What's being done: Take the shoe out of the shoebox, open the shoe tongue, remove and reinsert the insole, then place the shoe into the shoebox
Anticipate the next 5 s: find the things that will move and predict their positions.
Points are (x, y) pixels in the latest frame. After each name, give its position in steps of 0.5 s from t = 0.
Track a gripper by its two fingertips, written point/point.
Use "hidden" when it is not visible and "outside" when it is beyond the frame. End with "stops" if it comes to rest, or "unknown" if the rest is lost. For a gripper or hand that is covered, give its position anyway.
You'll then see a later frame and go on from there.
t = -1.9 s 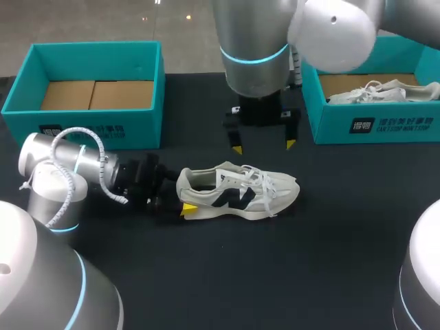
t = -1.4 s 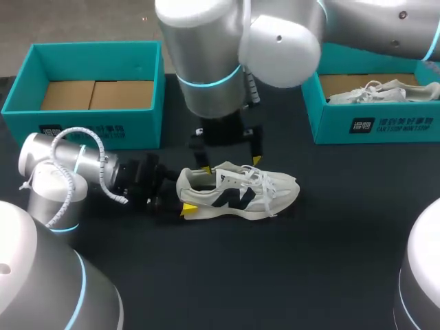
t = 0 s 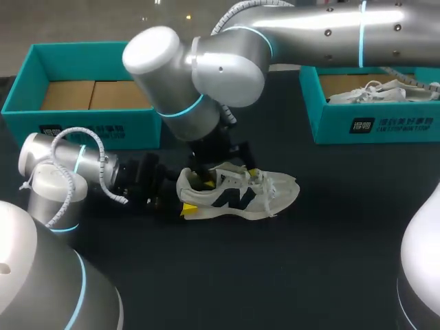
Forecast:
robot's right gripper: (216, 185)/(249, 176) (230, 176)/(248, 172) (247, 168)/(248, 168) (270, 165)/(271, 165) (278, 177)/(279, 178) (271, 181)/(282, 183) (251, 157)/(287, 155) (215, 144)/(249, 131) (216, 151)/(239, 128) (222, 151)/(227, 130) (222, 143)/(222, 142)

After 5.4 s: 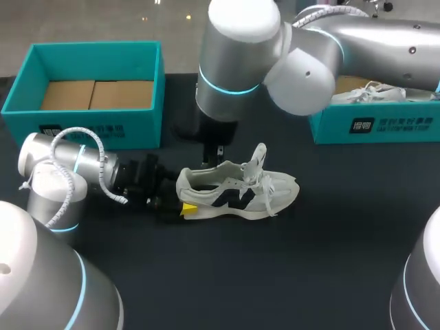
robot's right gripper: (208, 162)/(208, 162) (210, 182)/(210, 182) (223, 182)/(223, 182) (222, 181)/(222, 181) (227, 185)/(227, 185) (226, 187)/(226, 184) (225, 193)/(225, 184) (227, 198)/(227, 195) (228, 194)/(228, 194) (234, 185)/(234, 185) (228, 184)/(228, 184)

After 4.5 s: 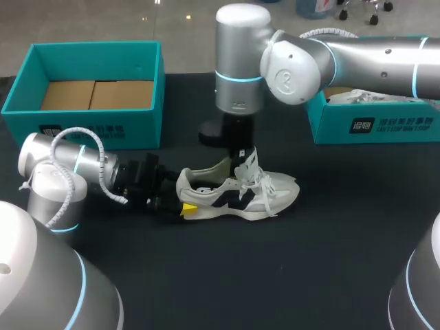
black insole with white logo: (237, 195) (237, 195) (237, 195) (237, 195) (237, 197) (238, 194) (239, 191) (234, 187) (225, 186) stops
robot's right gripper: (234, 185)/(234, 185) (228, 184)/(228, 184) (224, 190)/(225, 185) (222, 199)/(224, 186) (221, 200)/(222, 196) (224, 192)/(224, 192) (229, 182)/(229, 182) (226, 174)/(226, 174) (211, 172)/(211, 172) (212, 178)/(212, 172) (216, 178)/(215, 172)

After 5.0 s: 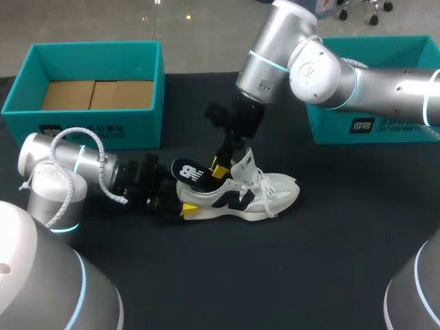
black insole with white logo: (224, 185) (223, 185) (214, 177) (203, 156) (197, 126) (194, 110) (193, 103) (201, 94) (235, 77) (253, 75) (268, 79)
robot's right gripper: (216, 178)/(215, 172) (211, 179)/(210, 177) (207, 171)/(206, 171) (198, 148)/(198, 148) (194, 118)/(194, 118) (188, 93)/(188, 93) (189, 93)/(189, 93) (195, 79)/(195, 79) (233, 62)/(233, 62) (251, 60)/(251, 60) (266, 66)/(266, 66)

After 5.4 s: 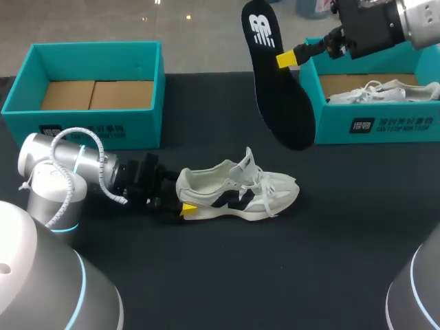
black insole with white logo: (279, 76) (287, 76) (298, 79) (311, 78) (303, 82) (295, 85) stops
robot's left gripper: (197, 188)/(195, 210) (197, 188)/(195, 210) (197, 188)/(195, 210) (197, 188)/(195, 210) (197, 188)/(195, 210) (197, 188)/(195, 210) (197, 188)/(195, 210) (197, 188)/(195, 210) (197, 189)/(194, 214) (186, 187)/(183, 211) (182, 184)/(179, 208)
robot's right gripper: (278, 63)/(278, 62) (287, 61)/(287, 60) (297, 68)/(298, 68) (318, 57)/(318, 57) (303, 69)/(303, 69) (299, 71)/(299, 71) stops

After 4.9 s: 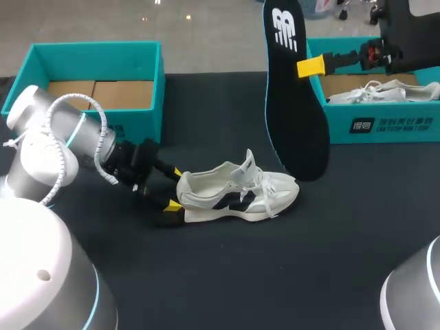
robot's left gripper: (182, 183)/(179, 208) (180, 183)/(177, 208) (179, 179)/(176, 204) (186, 173)/(182, 198) (186, 172)/(184, 197) (187, 172)/(185, 197) (191, 169)/(188, 194) (197, 152)/(196, 179) (219, 152)/(217, 176) (232, 165)/(231, 177) (231, 174)/(230, 175)

